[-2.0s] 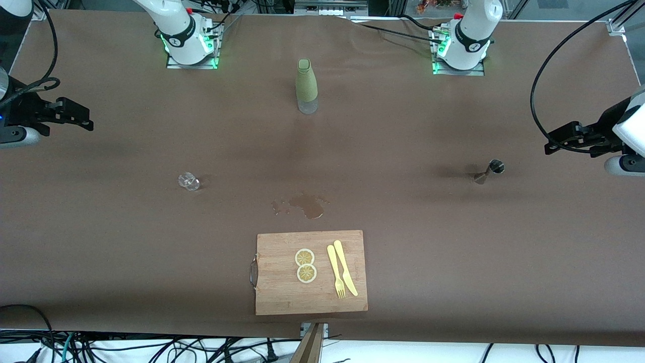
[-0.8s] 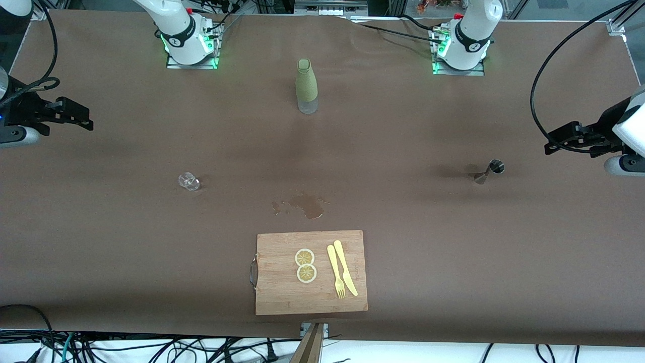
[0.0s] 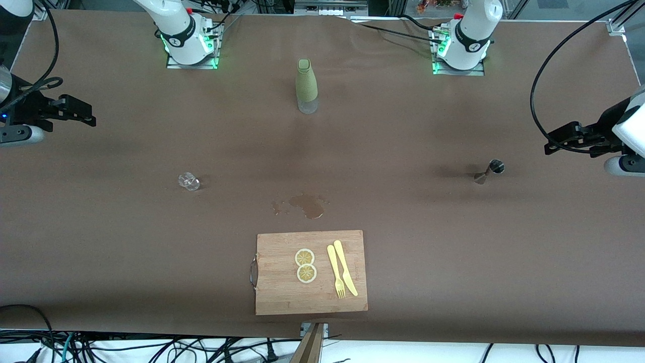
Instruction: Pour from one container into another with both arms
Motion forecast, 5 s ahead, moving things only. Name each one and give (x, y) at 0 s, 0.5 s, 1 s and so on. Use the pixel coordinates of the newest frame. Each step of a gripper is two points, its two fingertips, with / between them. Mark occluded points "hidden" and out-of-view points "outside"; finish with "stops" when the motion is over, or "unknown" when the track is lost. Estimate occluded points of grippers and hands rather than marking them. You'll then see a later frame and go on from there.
robot's left gripper: (547, 150)/(589, 152) (547, 150)/(589, 152) (566, 150)/(604, 160) (577, 139)/(595, 169) (545, 148)/(545, 179) (523, 153)/(522, 182) (505, 157)/(506, 183) (494, 159)/(498, 184) (485, 160)/(488, 186) (481, 161)/(484, 184) (481, 163)/(484, 183)
robot's right gripper: (53, 128)/(92, 123) (58, 133)/(96, 124) (67, 138)/(101, 125) (84, 152)/(104, 127) (117, 172)/(119, 142) (156, 183)/(150, 155) (175, 196)/(171, 171) (191, 200)/(186, 176) (202, 193)/(194, 170) (206, 182)/(202, 173) (205, 175)/(204, 171)

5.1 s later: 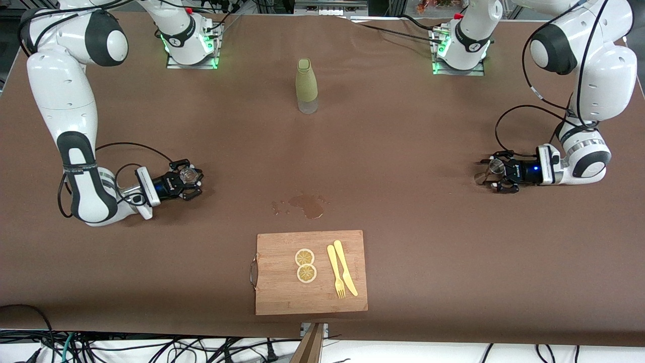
small clear glass: (190, 176) (209, 175) (225, 188) (247, 206) (291, 201) (322, 192) (325, 190) stops
metal jigger: (490, 171) (490, 170) (483, 173) (464, 182) (415, 198) (378, 206) (353, 204) (337, 201) stops
robot's left gripper: (481, 163)/(483, 183) (481, 170)/(482, 176) (476, 172)/(477, 178) (456, 182)/(457, 188) (408, 201)/(409, 207) (369, 208)/(370, 214) (345, 205)/(347, 211) (328, 201)/(329, 207) stops
robot's right gripper: (206, 173)/(205, 169) (227, 170)/(225, 167) (244, 185)/(243, 181) (268, 208)/(268, 203) (311, 205)/(311, 200) (338, 197)/(338, 192) (335, 196)/(335, 191) (334, 195)/(334, 190) (326, 195)/(326, 191) stops

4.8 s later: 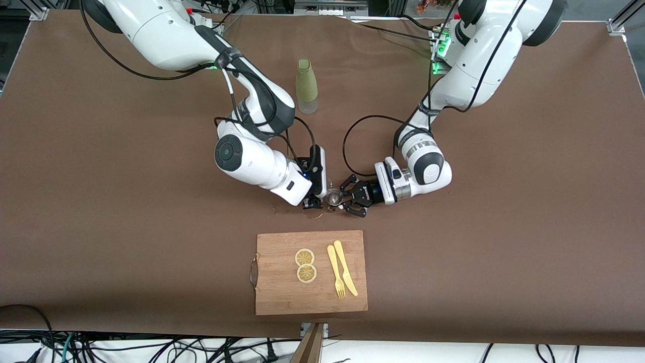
small clear glass: (324, 187) (324, 187) (324, 187) (324, 188) (324, 189) (324, 189) (322, 189) (320, 193) (294, 198) (246, 198) (201, 189)
metal jigger: (335, 201) (335, 201) (335, 201) (335, 201) (335, 201) (335, 201) (335, 201) (339, 204) (363, 205) (404, 199) (451, 185)
robot's left gripper: (328, 202)/(330, 208) (328, 202)/(329, 208) (328, 202)/(329, 208) (328, 202)/(329, 208) (328, 202)/(330, 208) (328, 202)/(330, 208) (328, 202)/(330, 208) (331, 204)/(333, 211) (353, 208)/(355, 215) (393, 202)/(394, 208) (452, 181)/(452, 187)
robot's right gripper: (324, 195)/(324, 191) (324, 195)/(324, 190) (323, 197)/(323, 193) (323, 198)/(323, 193) (322, 199)/(322, 195) (322, 199)/(322, 195) (323, 200)/(323, 195) (325, 200)/(326, 195) (315, 200)/(315, 195) (257, 203)/(256, 198) (208, 191)/(208, 186)

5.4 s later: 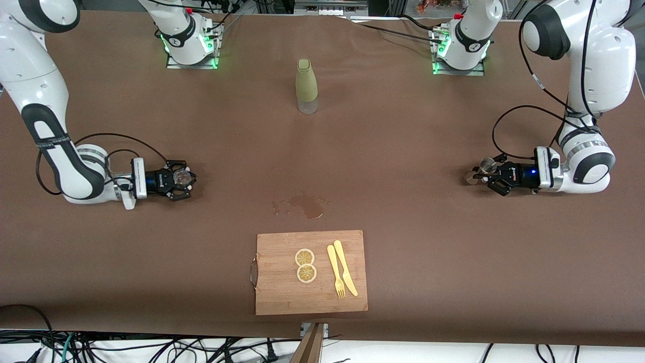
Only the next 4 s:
metal jigger: (482, 170) (495, 171) (494, 174) stops
robot's left gripper: (473, 171)/(473, 177) (486, 170)/(487, 176) (486, 174)/(487, 179) (484, 176)/(485, 182) (484, 178)/(486, 187) (498, 178)/(500, 203) (529, 179)/(533, 204) (551, 173)/(568, 189) (542, 160)/(574, 169)
robot's right gripper: (199, 180)/(199, 176) (204, 178)/(204, 172) (198, 190)/(196, 166) (172, 193)/(171, 167) (136, 193)/(138, 165) (93, 169)/(105, 142) (65, 128)/(94, 106) (55, 114)/(92, 107) (52, 107)/(92, 104)

